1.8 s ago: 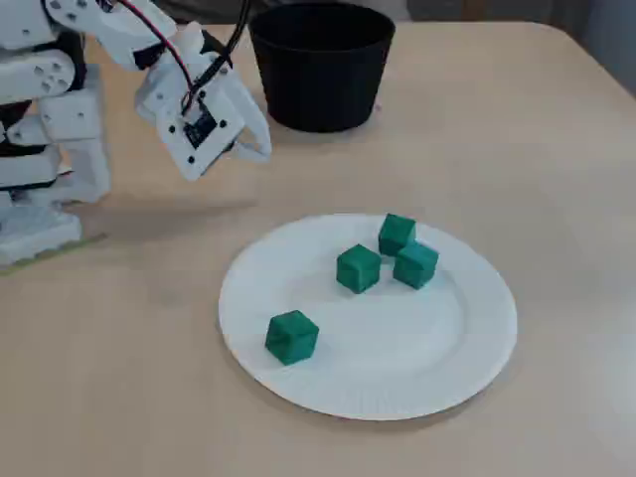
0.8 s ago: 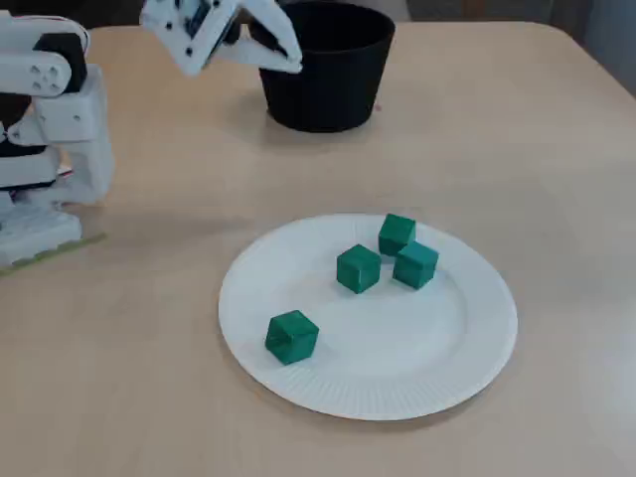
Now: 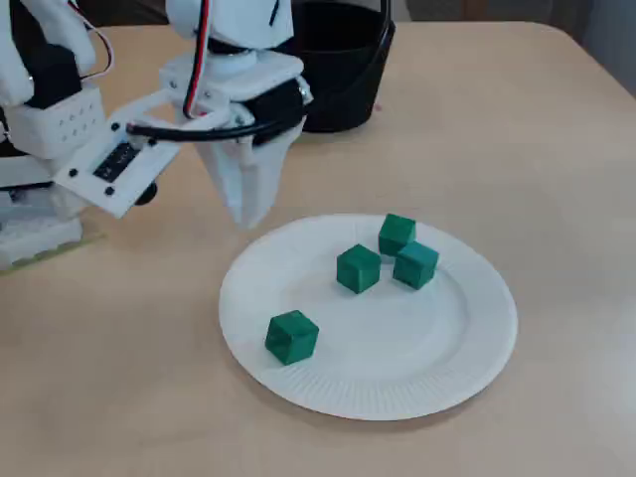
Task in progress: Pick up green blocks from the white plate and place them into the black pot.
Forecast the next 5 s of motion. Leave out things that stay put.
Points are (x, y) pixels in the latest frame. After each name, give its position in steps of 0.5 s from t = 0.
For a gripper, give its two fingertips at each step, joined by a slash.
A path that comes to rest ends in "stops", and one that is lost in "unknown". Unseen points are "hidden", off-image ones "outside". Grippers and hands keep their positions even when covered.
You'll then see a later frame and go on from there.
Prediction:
green block: (292, 337) (292, 337) (292, 337) (283, 331) (404, 153) (402, 66) (361, 12) hidden hidden hidden hidden
gripper: (250, 231)/(250, 231) (259, 274)/(332, 319) (259, 308)/(330, 359) (256, 327)/(275, 343) (407, 207)/(434, 205) outside outside (348, 23)/(359, 8) (347, 129)/(347, 129) (306, 200)/(306, 200) (286, 224)/(337, 257)

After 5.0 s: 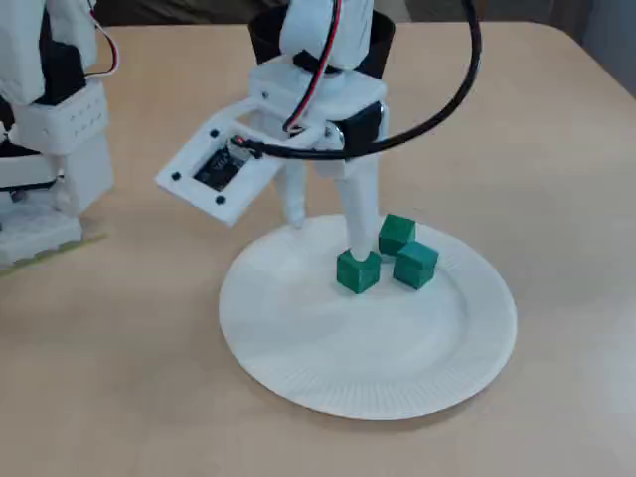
green block: (358, 268) (362, 268) (365, 268) (382, 161) (403, 1) hidden (356, 36) hidden hidden hidden hidden
gripper: (286, 224)/(337, 257) (310, 251)/(366, 284) (342, 268)/(369, 281) (398, 231)/(422, 232) outside outside (341, 31)/outside (360, 71)/(360, 71) (372, 177)/(372, 177) (355, 228)/(355, 228) (362, 249)/(423, 264)

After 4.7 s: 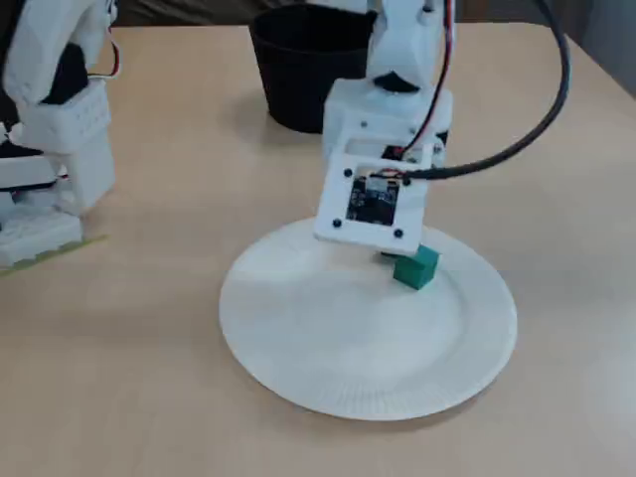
green block: (415, 265) (421, 262) (427, 259) (433, 256) (496, 16) hidden (330, 10) hidden hidden hidden hidden
gripper: (358, 237)/(364, 238) (379, 250)/(450, 267) (385, 257)/(448, 275) (417, 263)/(441, 269) (492, 32)/(517, 16) outside (333, 22)/(343, 4) (332, 26)/(339, 16) (385, 115)/(385, 115) (407, 181)/(407, 181) (406, 200)/(406, 200)

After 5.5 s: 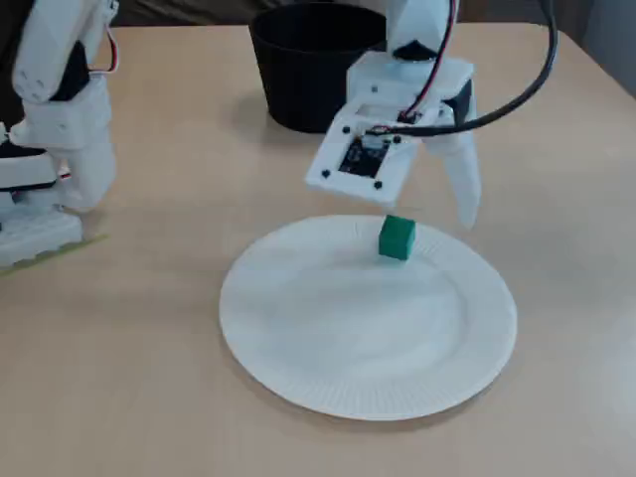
green block: (396, 236) (396, 236) (396, 236) (396, 236) (396, 236) (398, 238) (400, 239) (412, 219) (458, 53) hidden hidden
gripper: (396, 211)/(461, 227) (393, 232)/(467, 257) (383, 227)/(408, 237) (404, 118)/(404, 118) (405, 203)/(407, 203) (369, 220)/(430, 223) (391, 245)/(451, 251) (404, 253)/(424, 256) (464, 82)/(486, 68) outside outside

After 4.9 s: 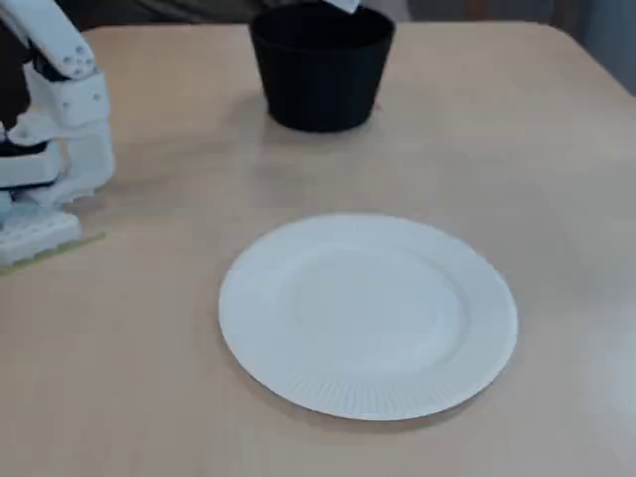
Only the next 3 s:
gripper: outside outside (333, 36)/(333, 36) (285, 129)/(285, 129) (280, 148)/(280, 148) (285, 143)/(285, 143) (303, 124)/(303, 124)

